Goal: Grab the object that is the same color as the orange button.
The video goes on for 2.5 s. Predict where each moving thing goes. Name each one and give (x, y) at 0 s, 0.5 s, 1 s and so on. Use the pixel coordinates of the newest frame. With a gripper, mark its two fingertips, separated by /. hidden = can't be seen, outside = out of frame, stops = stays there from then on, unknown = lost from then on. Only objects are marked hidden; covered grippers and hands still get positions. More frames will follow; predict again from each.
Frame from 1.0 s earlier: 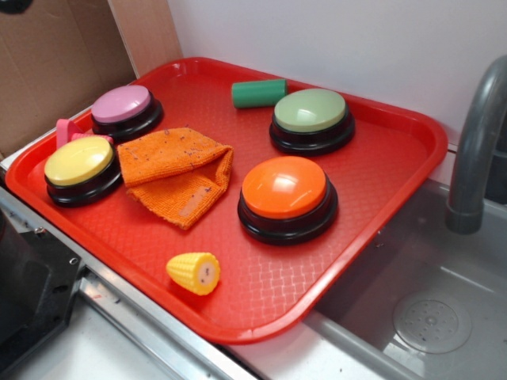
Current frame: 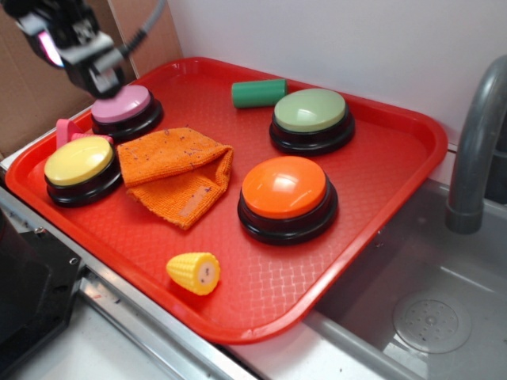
robot's right gripper: (76, 65)/(114, 86) (140, 123)/(174, 151) (167, 151)/(198, 180) (169, 173)/(186, 190) (169, 176)/(179, 185) (154, 152)/(163, 157)

